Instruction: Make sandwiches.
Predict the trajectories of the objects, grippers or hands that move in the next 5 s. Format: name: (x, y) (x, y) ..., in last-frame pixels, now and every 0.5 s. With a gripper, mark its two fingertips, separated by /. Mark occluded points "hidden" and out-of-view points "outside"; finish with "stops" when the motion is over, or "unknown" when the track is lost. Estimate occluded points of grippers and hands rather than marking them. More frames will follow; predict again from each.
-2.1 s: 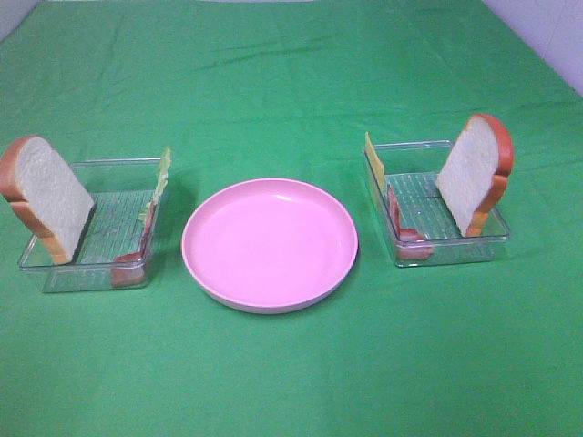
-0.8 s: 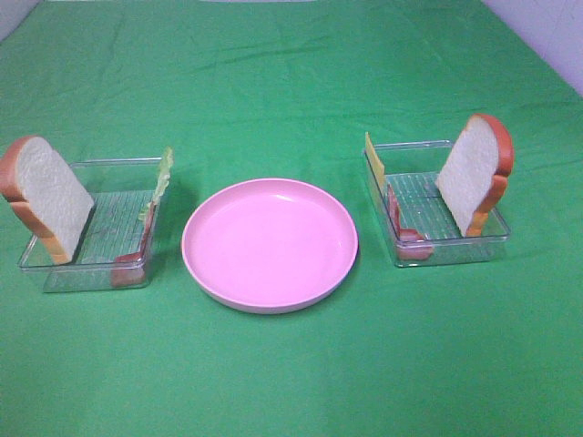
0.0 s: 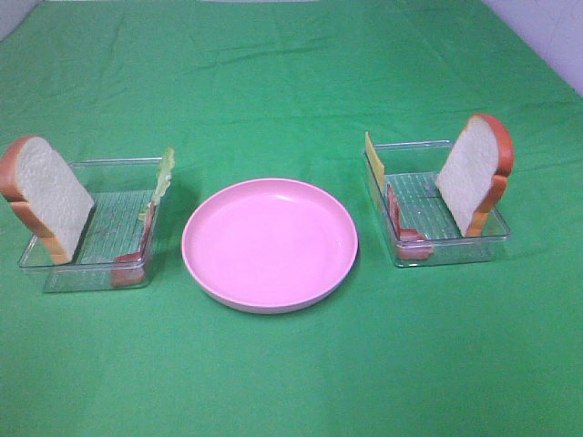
white bread slice: (46, 198) (46, 198) (46, 198) (46, 198) (46, 198) (46, 198) (50, 196) (55, 193) (61, 170) (71, 95) (138, 68)
left gripper: outside outside outside outside (40, 162)/(0, 169) (63, 172)/(3, 180) (63, 173)/(14, 180) (61, 173)/(24, 179) (59, 151)/(32, 158) (60, 69)/(34, 81) (122, 38)/(96, 56)

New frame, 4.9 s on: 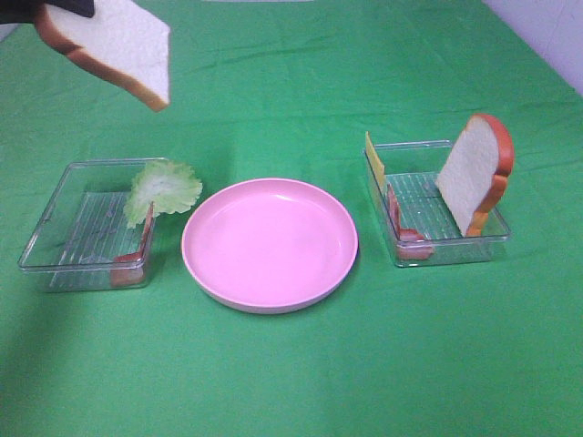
white bread slice: (109, 47) (217, 124) (281, 191) (288, 214) (287, 226) (278, 232) (270, 242) stops
left gripper: (92, 15)/(66, 35) (204, 100)/(179, 114) (275, 171)/(252, 181) (282, 194)/(259, 204) (289, 203)/(255, 216) (295, 201)/(237, 220) (264, 183)/(205, 192) (214, 133)/(147, 131) (182, 144)/(114, 134) (201, 164)/(139, 154) (209, 174)/(151, 154)

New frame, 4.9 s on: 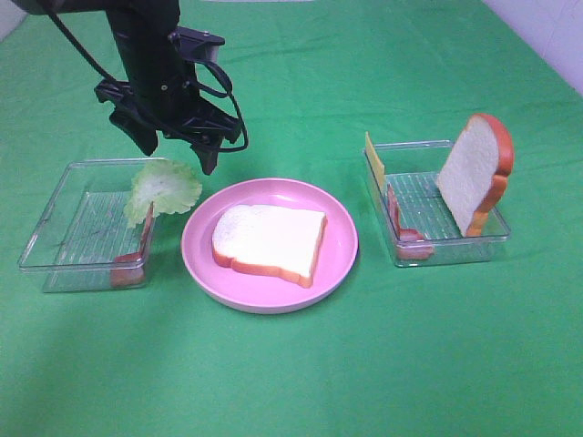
left gripper: (208, 174)/(149, 155) (215, 178)/(158, 152) (205, 197)/(153, 165) (200, 205)/(150, 170) (196, 202)/(146, 166) (189, 197)/(142, 162) (186, 194)/(145, 164) (184, 190)/(148, 166) (199, 183)/(162, 157) (209, 189)/(158, 156) (209, 193)/(158, 157)

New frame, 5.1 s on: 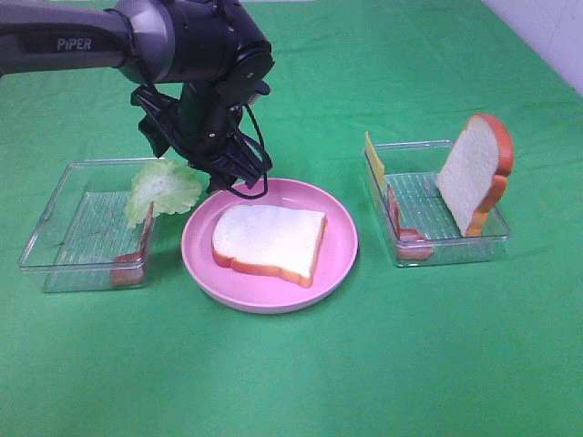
green lettuce leaf: (162, 190) (163, 189) (164, 188) (164, 188) (163, 188) (153, 192) (147, 195) (168, 164) (224, 158) (296, 193) (296, 223)
left gripper: (209, 194)/(159, 157) (203, 198)/(155, 161) (203, 204)/(155, 166) (202, 210)/(156, 169) (194, 208)/(154, 168) (180, 194)/(161, 176) (174, 188)/(166, 180) (184, 143)/(177, 137) (234, 127)/(226, 121) (308, 158)/(300, 154) (305, 189)/(293, 182)

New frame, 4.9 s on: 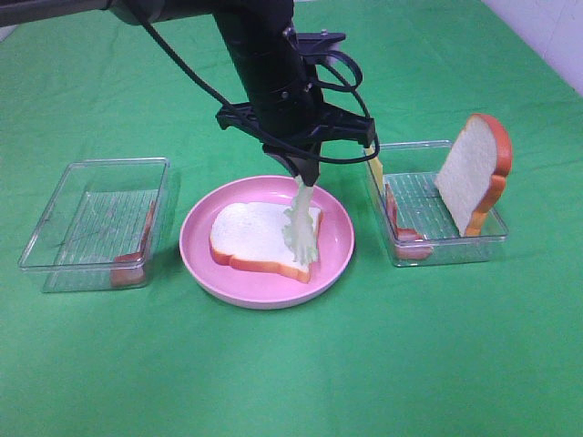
green lettuce leaf: (302, 222) (280, 227) (261, 234) stops
bacon strip: (138, 248) (138, 248) (138, 248) (138, 248) (138, 248) (138, 248) (138, 248) (137, 249) (133, 247) (200, 150) (295, 175)
left gripper: (311, 186)/(302, 181) (288, 197)/(269, 186) (281, 190)/(221, 167) (266, 111)/(195, 101) (225, 136)/(148, 129) (173, 214)/(91, 203) (157, 229)/(101, 221) (151, 229)/(129, 226) (146, 221)/(137, 219) (197, 120)/(190, 119) (296, 138)/(287, 140)

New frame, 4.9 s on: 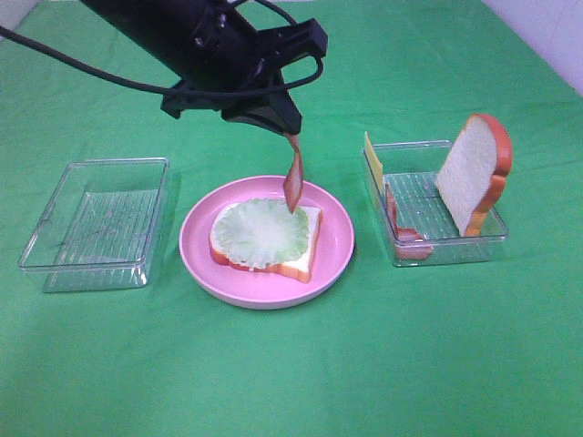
bacon strip: (294, 171) (302, 200) (277, 210) (257, 220) (253, 222) stops
left gripper: (297, 132)/(288, 135) (291, 176)/(282, 178) (258, 188)/(250, 188) (234, 197)/(218, 193) (232, 206)/(163, 191) (134, 175)/(96, 177) (62, 152)/(47, 168) outside outside outside outside
right gripper: outside outside outside outside outside outside outside outside outside (475, 109)/(530, 115) (413, 158)/(455, 160)

